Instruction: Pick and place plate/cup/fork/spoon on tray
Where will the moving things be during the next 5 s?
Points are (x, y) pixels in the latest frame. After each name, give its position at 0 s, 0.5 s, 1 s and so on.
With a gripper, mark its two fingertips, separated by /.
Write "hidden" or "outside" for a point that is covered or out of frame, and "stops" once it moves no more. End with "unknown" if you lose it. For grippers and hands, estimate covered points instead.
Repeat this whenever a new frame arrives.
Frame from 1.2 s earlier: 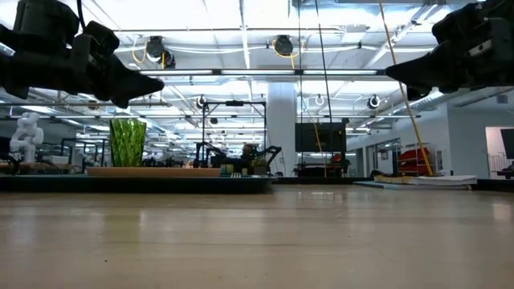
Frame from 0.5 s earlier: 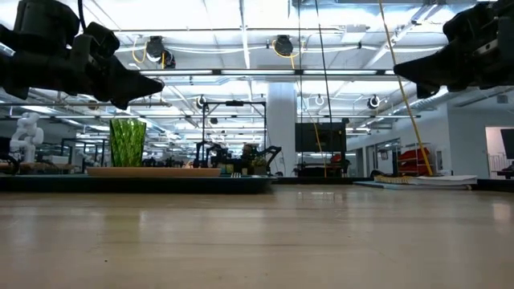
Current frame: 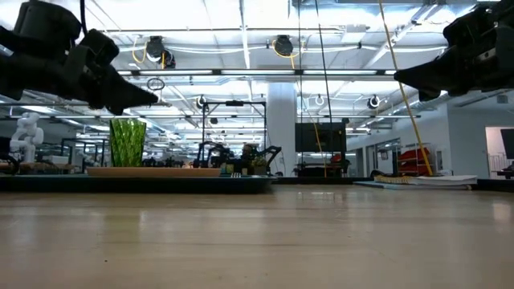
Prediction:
robot's left gripper: (158, 98)/(158, 97) (152, 108)/(152, 108) (144, 104)/(144, 104) (144, 103)/(144, 103) (139, 106)/(139, 105) (121, 85)/(121, 85) (102, 64)/(102, 64) (121, 74)/(121, 74) (125, 78)/(124, 77) stops
robot's right gripper: (398, 86)/(398, 86) (398, 80)/(398, 80) (400, 76)/(400, 76) (402, 81)/(402, 81) (401, 72)/(401, 72) stops

